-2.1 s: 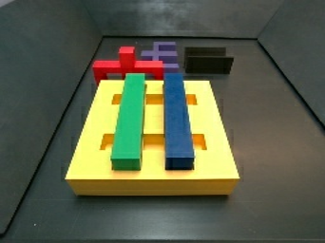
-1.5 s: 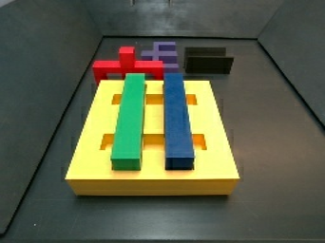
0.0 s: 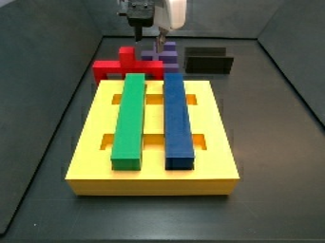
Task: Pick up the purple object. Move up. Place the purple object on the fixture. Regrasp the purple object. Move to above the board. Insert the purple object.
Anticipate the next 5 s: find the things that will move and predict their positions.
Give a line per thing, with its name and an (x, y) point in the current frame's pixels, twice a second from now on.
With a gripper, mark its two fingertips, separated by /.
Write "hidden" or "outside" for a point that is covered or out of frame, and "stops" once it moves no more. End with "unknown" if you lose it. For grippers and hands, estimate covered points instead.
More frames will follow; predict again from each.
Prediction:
purple three-pronged block: (161, 59) (161, 59) (161, 59) (161, 59) (161, 59) (161, 59) (161, 59) (161, 59) (160, 57) (162, 51) (163, 39)
robot gripper: (138, 42)/(159, 53) (143, 40)/(157, 53) (147, 39)/(151, 54) (148, 43)/(147, 59) (147, 49)/(146, 66) (148, 55)/(148, 71) (149, 58)/(149, 68) (148, 60)/(148, 66) (148, 58)/(148, 64) (149, 52)/(149, 57) (149, 38)/(149, 43)

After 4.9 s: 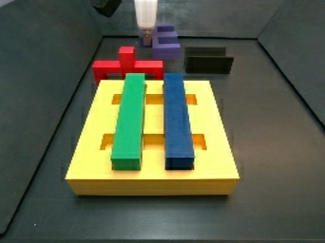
purple three-pronged block: (161, 41) (171, 32) (182, 30) (190, 30) (192, 27) (191, 26) (190, 27) (187, 28) (191, 29) (195, 29) (200, 32)
robot gripper: (147, 41)/(147, 46) (156, 29)/(157, 34) (164, 24)/(167, 29) (171, 23)/(176, 29) (174, 20)/(181, 26) (176, 20)/(185, 27) (175, 19)/(187, 27) (173, 20)/(187, 28) (180, 22)/(195, 28) (187, 23)/(203, 28) (194, 27)/(210, 29)

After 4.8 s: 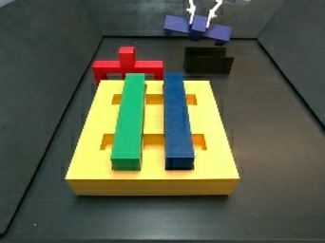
purple three-pronged block: (198, 29) (204, 35) (211, 41) (212, 47) (212, 51) stops
robot gripper: (191, 24)/(207, 27) (199, 31)/(215, 32) (207, 37)/(223, 38) (206, 44)/(223, 44) (200, 48)/(229, 48) (201, 45)/(236, 44) (201, 44)/(237, 40) (205, 43)/(241, 38) (206, 40)/(241, 35) (202, 37)/(238, 36) (199, 38)/(236, 37)

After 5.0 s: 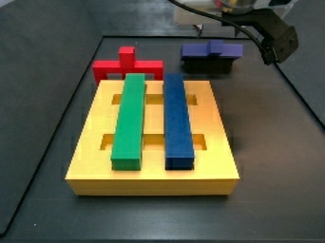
purple three-pronged block: (212, 52) (212, 52) (212, 52) (212, 52) (212, 51) (213, 50) (217, 36) (222, 19) hidden hidden hidden
robot gripper: (199, 38)/(236, 37) (199, 46)/(235, 45) (200, 51)/(234, 50) (203, 48)/(230, 48) (207, 45)/(225, 45) (209, 44)/(226, 44) (212, 29)/(230, 29) (217, 10)/(235, 10) outside outside outside

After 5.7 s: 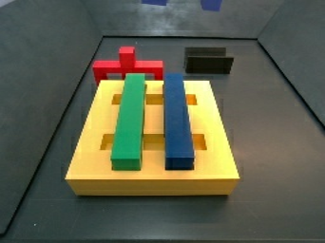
purple three-pronged block: hidden (157, 1) (155, 46) (155, 85) (157, 99) (157, 101) (151, 98) (152, 102) (152, 109) (154, 111) (155, 115)
robot gripper: outside outside (138, 18)/(177, 19) (138, 65)/(177, 66) (141, 83)/(176, 83) (142, 86)/(176, 86) (135, 83)/(170, 83) (136, 88)/(170, 88) (137, 95)/(170, 95) (138, 97)/(172, 96) (139, 102)/(172, 101)

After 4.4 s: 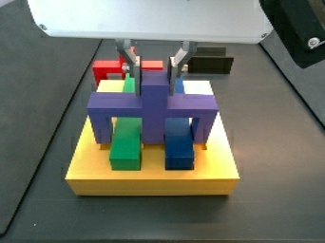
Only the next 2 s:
purple three-pronged block: (153, 110) (155, 115) (154, 115) (150, 117) (152, 123)
robot gripper: (138, 96)/(172, 95) (140, 101)/(172, 101) (137, 103)/(170, 102) (133, 106)/(165, 105) (135, 112)/(167, 111)

